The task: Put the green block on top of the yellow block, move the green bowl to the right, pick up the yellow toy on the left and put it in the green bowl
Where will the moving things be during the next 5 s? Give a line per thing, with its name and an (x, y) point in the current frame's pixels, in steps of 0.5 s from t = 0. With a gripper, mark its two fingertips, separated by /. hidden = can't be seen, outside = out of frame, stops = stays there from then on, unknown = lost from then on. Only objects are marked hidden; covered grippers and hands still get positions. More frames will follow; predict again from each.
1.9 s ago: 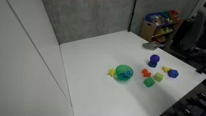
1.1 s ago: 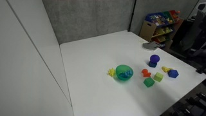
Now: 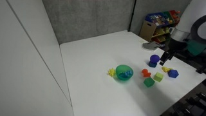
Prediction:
green block: (149, 82) (149, 82) (149, 82) (149, 82) (149, 81) (149, 79) (150, 76) (156, 70) (160, 70) (162, 72) (163, 73)
gripper: (169, 59)/(162, 65) (163, 68)/(155, 71) (158, 74)/(150, 77) (155, 78)/(147, 81) (153, 80)/(145, 83) (151, 80)/(146, 82) (152, 74)/(146, 76) (159, 68)/(153, 70) (164, 68)/(158, 69) (165, 71)/(159, 72) (167, 71)/(159, 73)

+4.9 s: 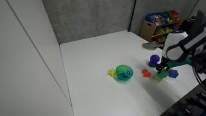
gripper: (166, 72)/(159, 73) (167, 69)/(158, 71) (162, 67)/(153, 70) (152, 64)/(144, 68) (143, 62)/(136, 67) (141, 61)/(134, 66) (139, 63)/(131, 68) (136, 64)/(129, 68) (135, 64)/(128, 68) (132, 66)/(127, 69) (130, 67)/(129, 67)

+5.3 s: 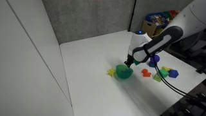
green bowl: (124, 72) (123, 70) (126, 66) (131, 62) (135, 57) (137, 56) (140, 57) (143, 59) (146, 61) stops
blue toy figure: (127, 72) (124, 70) (127, 67) (131, 64) (135, 59) (137, 58) (140, 60) (143, 62) (145, 64) stops
gripper: (129, 67)/(129, 67) (129, 65)/(129, 65) (132, 60)/(132, 60) (137, 56)/(136, 56) (141, 51)/(141, 51) (143, 48)/(142, 48) (145, 49)/(144, 49) (145, 52)/(145, 52) (146, 52)/(142, 56) (145, 52)/(138, 59) (140, 57)/(133, 63)

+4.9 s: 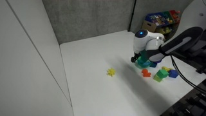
gripper: (141, 56)/(135, 62) (135, 60)/(129, 65) (128, 63)/(121, 67) (123, 66)/(115, 70) (119, 68)/(112, 72) (116, 69)/(109, 73) (114, 69)/(110, 72) (113, 67)/(111, 68) (116, 61)/(116, 61) (121, 61)/(116, 63) (123, 64)/(116, 67)

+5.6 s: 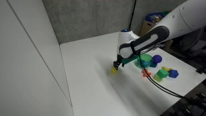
yellow spiky toy: (114, 71) (114, 71) (114, 71) (114, 71) (114, 70) (114, 70) (113, 71) (113, 71) (114, 70) (114, 69) (116, 65)
gripper: (123, 67)/(117, 69) (122, 67)/(117, 70) (122, 67)/(116, 70) (121, 68)/(115, 71) (118, 69)/(116, 70) (117, 69)/(116, 70) (120, 66)/(114, 69) (119, 65)/(114, 69) (117, 67)/(116, 68) (116, 67)/(116, 67) (117, 63)/(116, 63)

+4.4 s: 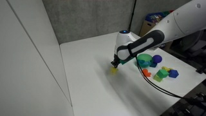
yellow spiky toy: (114, 70) (115, 66) (121, 61) (131, 56) (141, 52) (147, 52) (145, 57) (144, 58) stops
gripper: (116, 67)/(116, 67) (116, 64)/(116, 64) (123, 58)/(122, 58) (134, 53)/(133, 54) (144, 49)/(143, 50) (149, 50)/(148, 50) (152, 50)/(149, 51) (151, 50)/(144, 53) (150, 54)/(143, 57) (156, 52)/(149, 56) (172, 43)/(164, 47)

